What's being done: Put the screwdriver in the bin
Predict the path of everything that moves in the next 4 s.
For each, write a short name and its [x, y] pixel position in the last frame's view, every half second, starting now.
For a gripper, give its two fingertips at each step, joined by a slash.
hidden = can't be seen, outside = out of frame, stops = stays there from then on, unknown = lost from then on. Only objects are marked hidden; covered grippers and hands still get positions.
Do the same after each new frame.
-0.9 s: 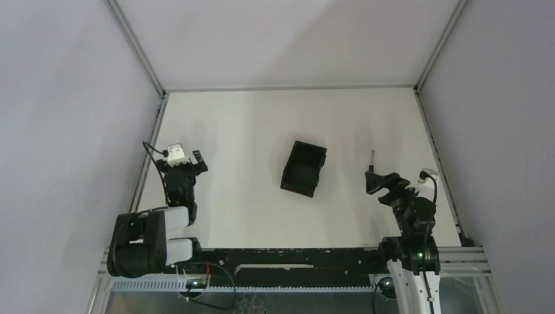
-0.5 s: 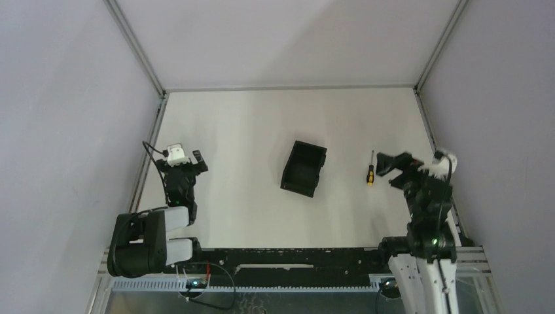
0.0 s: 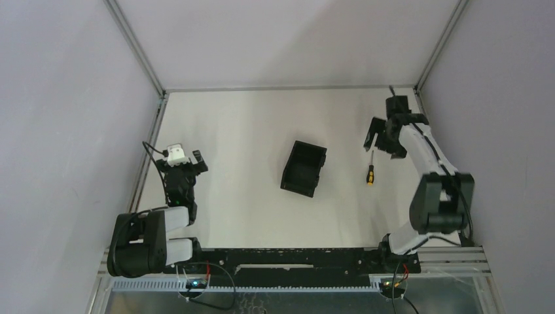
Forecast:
yellow and black screwdriver: [371, 168] [371, 168] [377, 147] [340, 149] [305, 167] [304, 171] stops
right gripper: [366, 149]/[391, 157] [368, 171]/[375, 172] [374, 150]/[381, 152] [336, 151]/[343, 151] [302, 166]/[308, 164] [299, 171]/[308, 169] [307, 166]/[323, 166] [324, 170]/[342, 173] [352, 195]/[365, 202]

